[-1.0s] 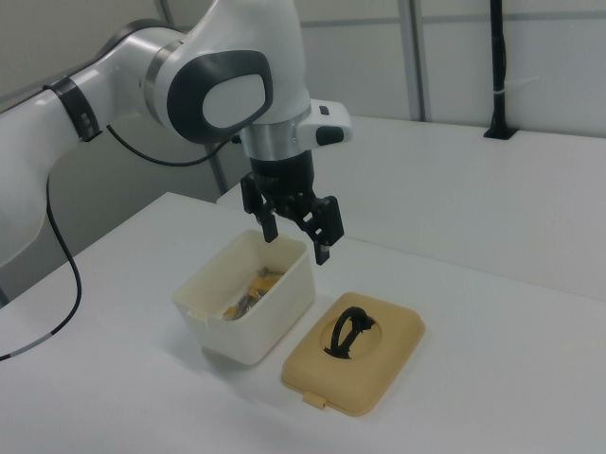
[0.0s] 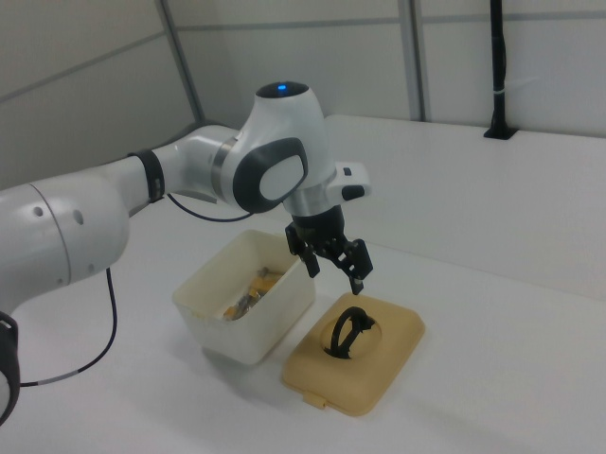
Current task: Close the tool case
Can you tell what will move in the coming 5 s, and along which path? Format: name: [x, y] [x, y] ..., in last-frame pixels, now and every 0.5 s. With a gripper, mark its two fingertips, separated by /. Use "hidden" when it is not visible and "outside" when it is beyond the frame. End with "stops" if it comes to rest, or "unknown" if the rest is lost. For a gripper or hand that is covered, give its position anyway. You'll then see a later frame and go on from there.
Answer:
tan lid with black handle: [353, 353] [353, 353] [353, 350] [353, 346] [353, 342] [336, 323] [314, 299] [292, 275] [265, 270] [243, 267] [238, 272]
gripper: [357, 291]/[317, 276] [361, 310]/[324, 296] [363, 323]/[330, 310] [352, 327]/[339, 322] [349, 313]/[345, 311] [341, 284]/[337, 282] [325, 258]/[320, 257] [286, 245]/[282, 243] [254, 239]/[250, 238] [238, 238]/[234, 237] [229, 247]/[225, 246]

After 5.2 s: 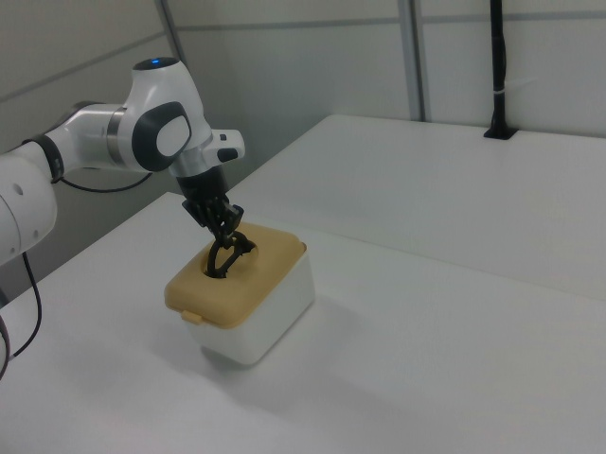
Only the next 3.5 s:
gripper: [230, 246]/[226, 245] [237, 246]/[217, 239] [233, 238]/[200, 228] [234, 234]/[200, 225] [268, 244]/[234, 233] [294, 251]/[259, 237] [303, 249]/[268, 234] [303, 249]/[267, 234]

